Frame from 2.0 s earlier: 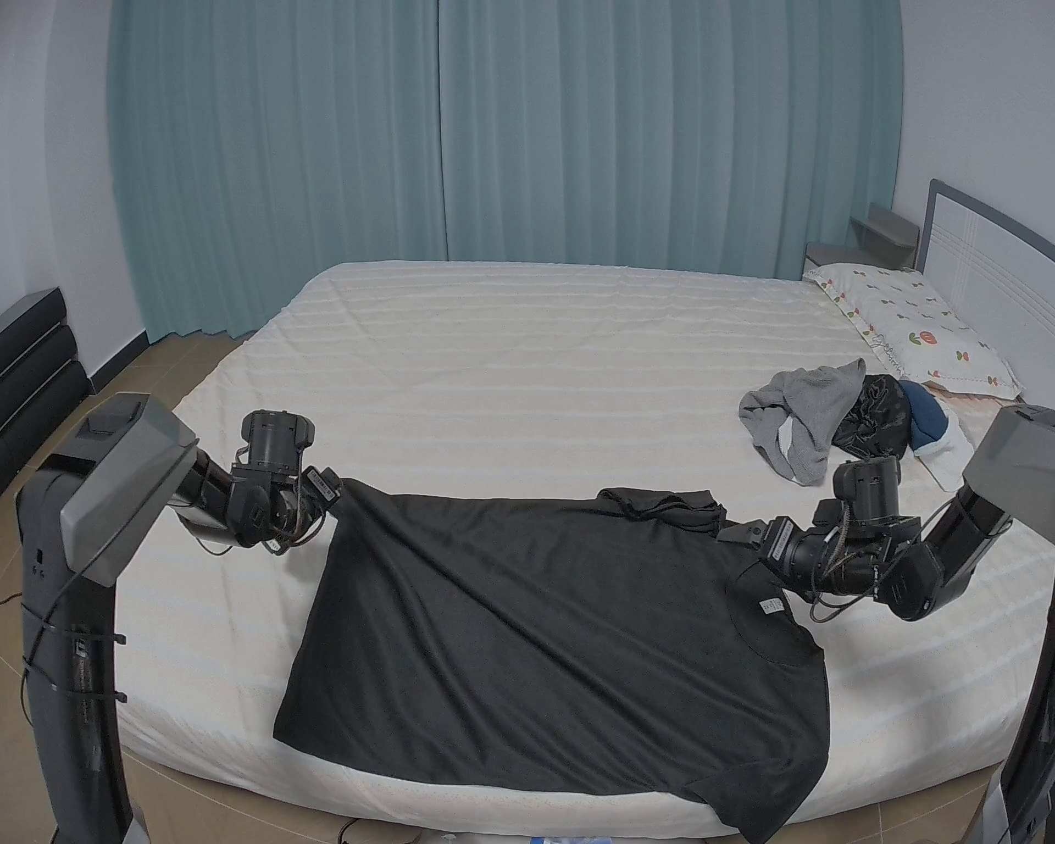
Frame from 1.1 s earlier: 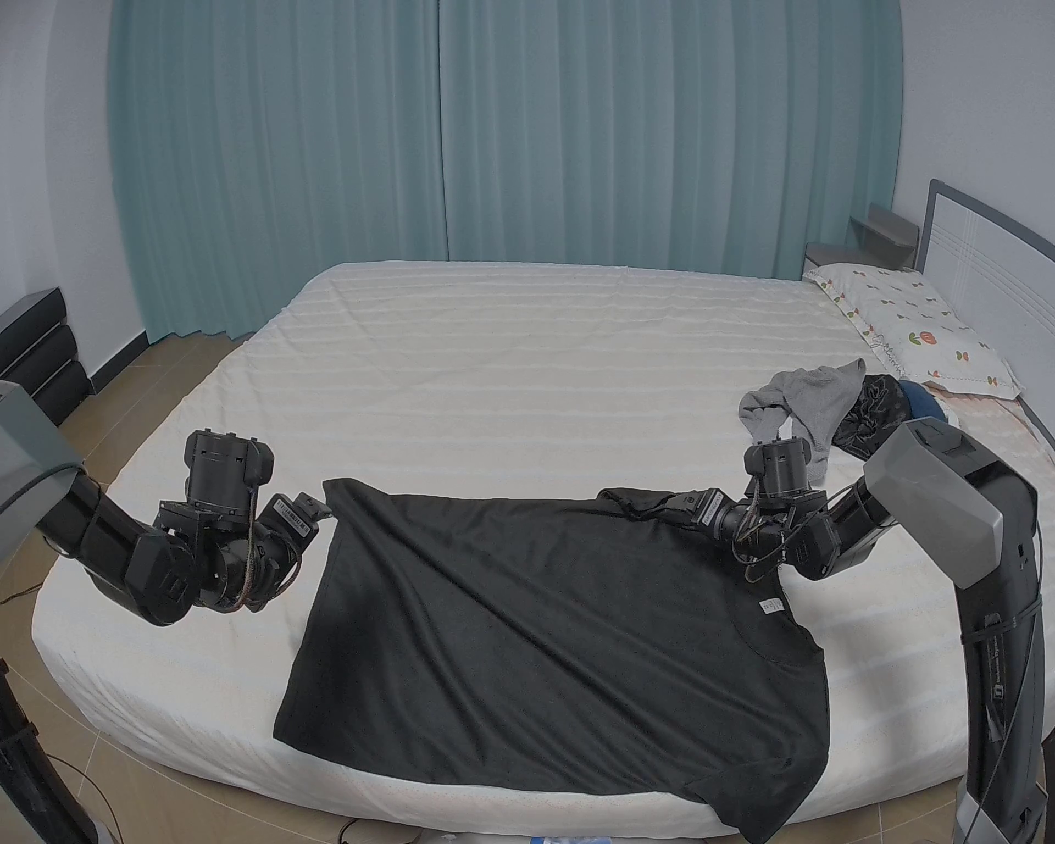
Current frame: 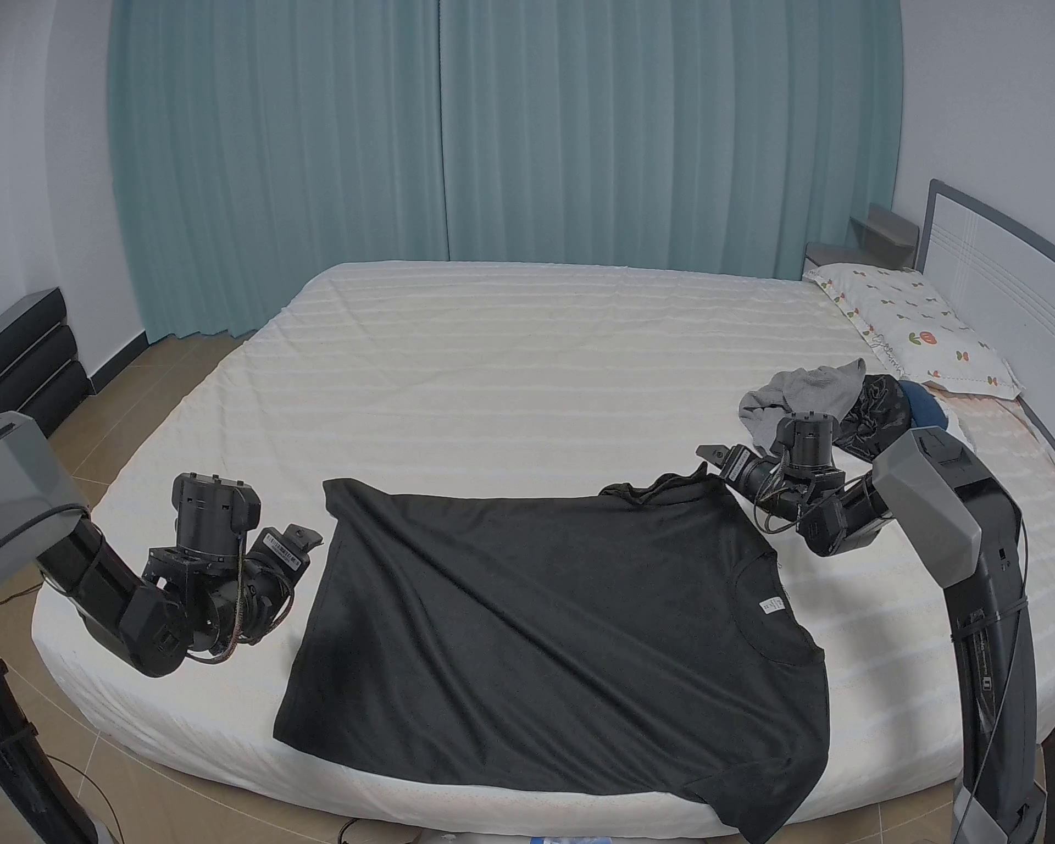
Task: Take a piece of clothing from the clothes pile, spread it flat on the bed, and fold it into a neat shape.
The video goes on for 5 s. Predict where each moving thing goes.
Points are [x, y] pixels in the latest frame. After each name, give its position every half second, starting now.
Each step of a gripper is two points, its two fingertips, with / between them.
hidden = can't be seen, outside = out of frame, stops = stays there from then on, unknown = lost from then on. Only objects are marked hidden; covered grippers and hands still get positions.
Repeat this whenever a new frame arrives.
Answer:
robot's right gripper: [701, 450]/[742, 481] [681, 468]/[722, 488] [710, 449]/[713, 450] [695, 454]/[734, 475] [685, 468]/[723, 489] [715, 470]/[717, 471] [730, 460]/[732, 461] [738, 457]/[741, 458] [742, 455]/[745, 457] [737, 451]/[756, 464] [733, 432]/[770, 467]

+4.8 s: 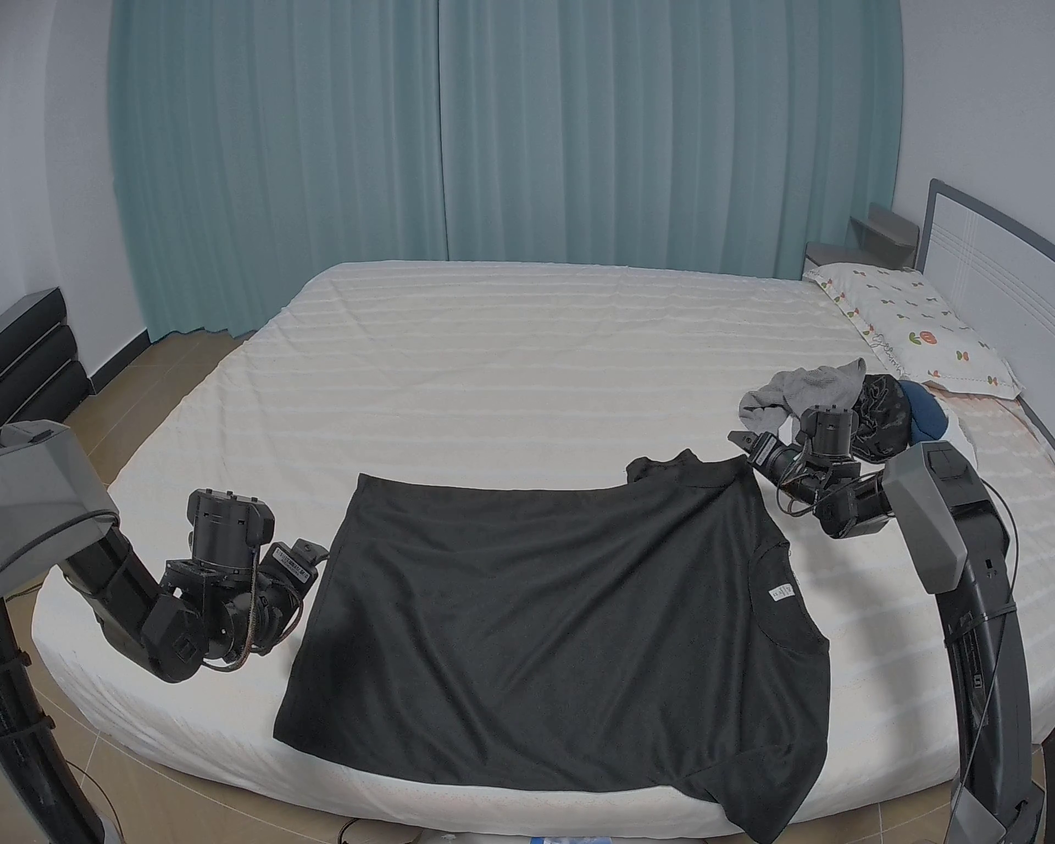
black T-shirt: [569, 630] [569, 630] [569, 630] [569, 630] [568, 625] [565, 602] [564, 579] [563, 569] stops
robot's left gripper: [282, 621]/[324, 557] [282, 622]/[324, 559] [282, 622]/[323, 559] [281, 621]/[323, 558] [284, 622]/[326, 559] [295, 629]/[339, 569] [306, 635]/[352, 578] [298, 648]/[348, 596] [290, 663]/[343, 616] [290, 668]/[345, 625] [312, 648]/[315, 646]
robot's right gripper: [733, 435]/[771, 467] [724, 444]/[762, 478] [750, 455]/[752, 457] [744, 438]/[779, 475] [776, 482]/[812, 525] [804, 560]/[838, 606] [780, 566]/[817, 610] [772, 600]/[814, 638] [770, 612]/[812, 650] [771, 616]/[814, 654] [760, 629]/[800, 661]

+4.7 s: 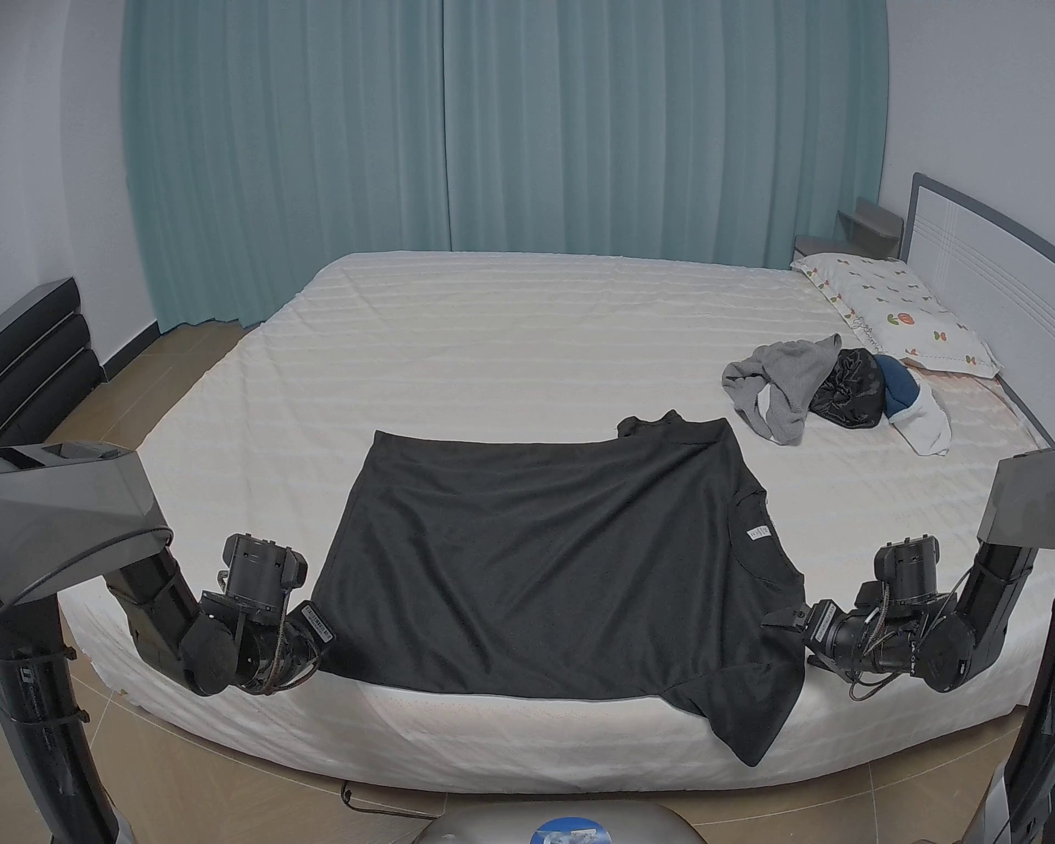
black T-shirt: [562, 564] [564, 565] [567, 567] [567, 569] [567, 571] [574, 573] [583, 575] [589, 601] [593, 638] stops
robot's left gripper: [305, 656]/[326, 639] [311, 648]/[314, 646] [304, 662]/[308, 660] [301, 678]/[304, 676] [272, 683]/[333, 650] [259, 638]/[321, 592] [257, 625]/[315, 574] [265, 627]/[323, 576] [266, 632]/[324, 581] [278, 634]/[334, 580] [289, 632]/[342, 574]
robot's right gripper: [767, 619]/[810, 656] [775, 649]/[784, 656] [804, 667]/[807, 669] [812, 673]/[816, 674] [791, 647]/[842, 670] [807, 598]/[853, 631] [807, 580]/[850, 617] [801, 585]/[846, 621] [798, 588]/[842, 625] [784, 554]/[828, 592] [745, 479]/[790, 516]

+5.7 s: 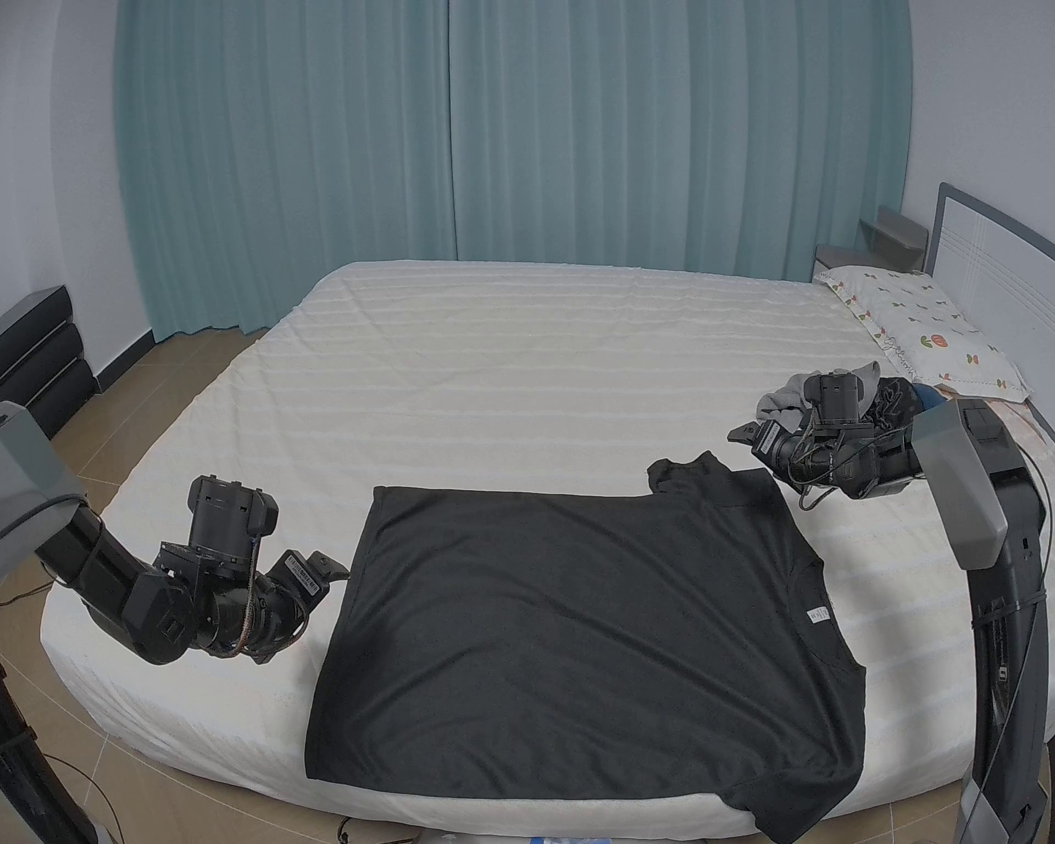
robot's right gripper: [733, 436]/[775, 472] [734, 454]/[772, 485] [764, 468]/[766, 470] [759, 460]/[779, 477] [745, 467]/[767, 486] [762, 485]/[764, 487] [760, 519]/[762, 521] [741, 469]/[784, 498] [720, 468]/[764, 497] [726, 494]/[751, 510] [751, 449]/[753, 451]

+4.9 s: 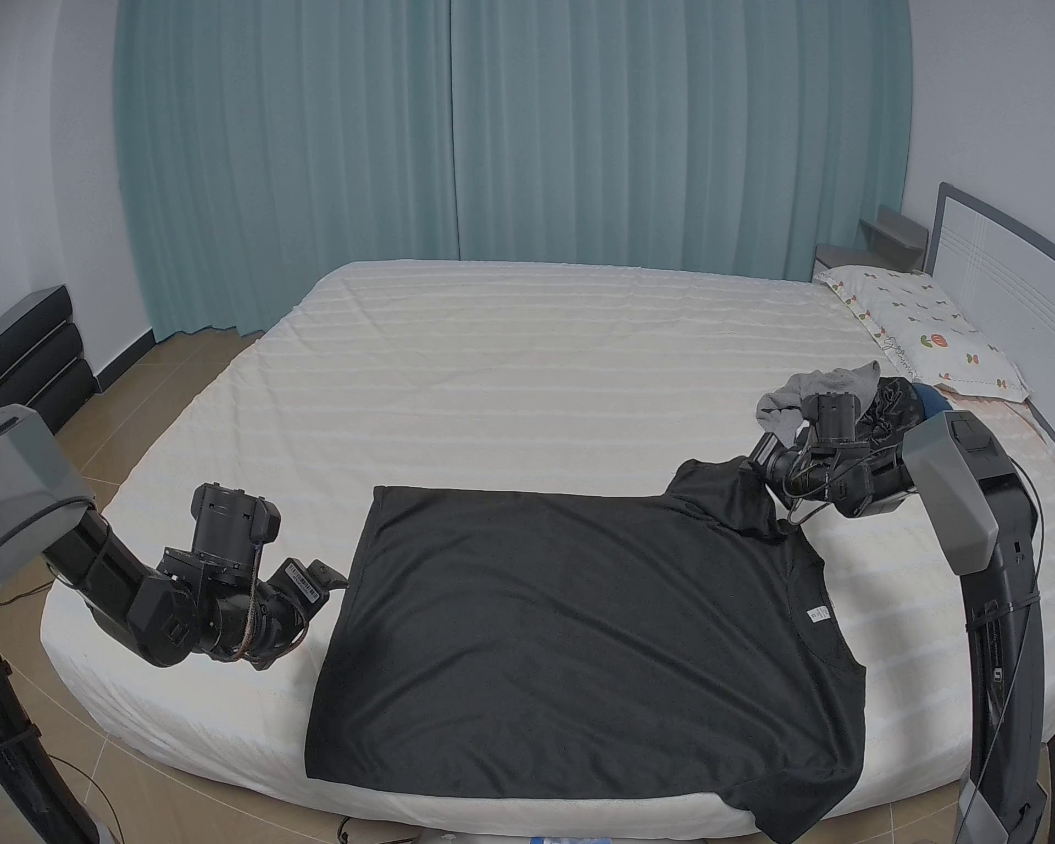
black T-shirt: [593, 646] [597, 641] [598, 640] [598, 640] [598, 640] [598, 641] [598, 641] [597, 631] [595, 612] [592, 635] [592, 635]
robot's left gripper: [291, 644]/[343, 587] [295, 601]/[344, 540] [315, 548]/[361, 489] [321, 507]/[364, 450] [322, 502]/[365, 451] [364, 515]/[408, 468] [392, 515]/[427, 480] [391, 486]/[394, 484] [377, 461]/[380, 458] [370, 487]/[397, 455] [342, 508]/[383, 460]
robot's right gripper: [744, 465]/[746, 468] [759, 437]/[760, 440] [769, 440]/[771, 442] [773, 439]/[775, 442] [768, 438]/[770, 440] [767, 442]/[769, 444] [764, 440]/[766, 442] [763, 416]/[765, 418] [761, 386]/[763, 389] [738, 398]/[768, 429] [750, 424]/[785, 462]

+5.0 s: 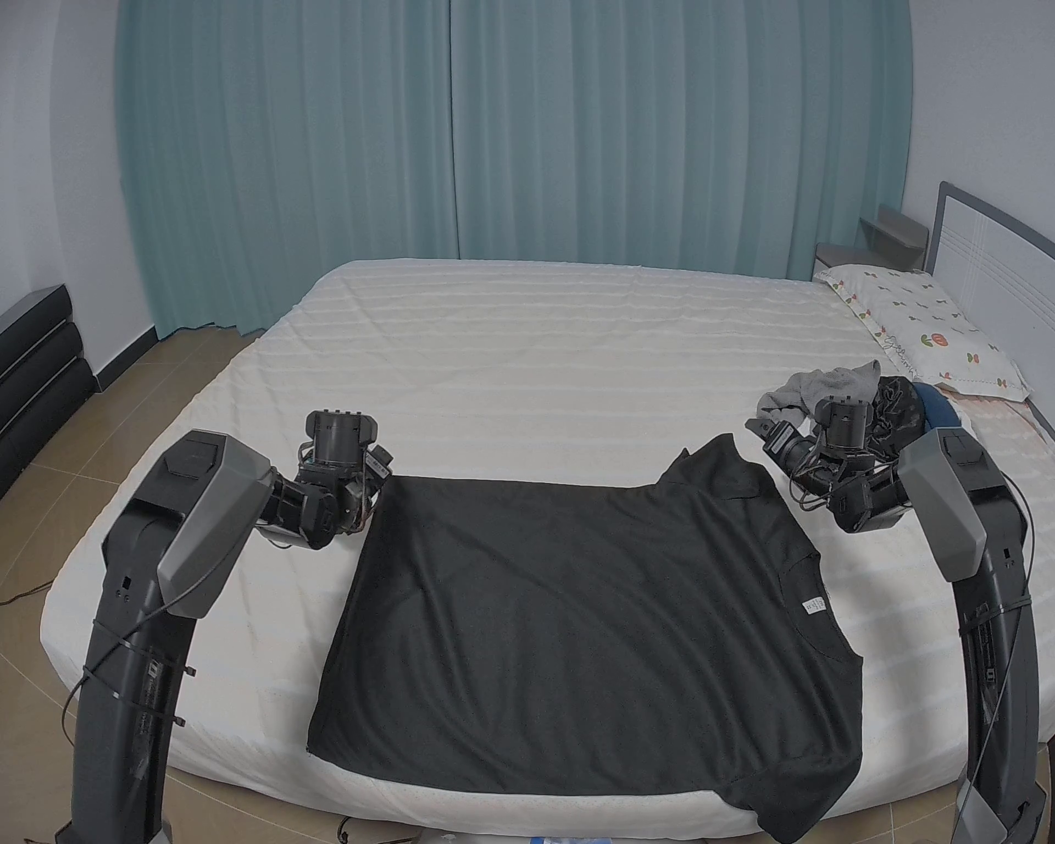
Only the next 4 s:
black T-shirt: [592, 635] [592, 635] [593, 634] [595, 632] [595, 633] [595, 633] [595, 633] [591, 597] [590, 579]
robot's left gripper: [342, 508]/[383, 460] [308, 553]/[344, 495] [302, 543]/[338, 483] [302, 544]/[338, 484] [297, 555]/[335, 495] [274, 558]/[319, 494] [282, 558]/[333, 491] [284, 561]/[336, 494] [292, 593]/[348, 529]
robot's right gripper: [750, 424]/[785, 462] [754, 454]/[791, 491] [770, 479]/[772, 481] [782, 468]/[784, 469] [770, 457]/[803, 489] [805, 455]/[835, 502] [844, 468]/[875, 515] [852, 477]/[883, 525] [856, 506]/[887, 553]

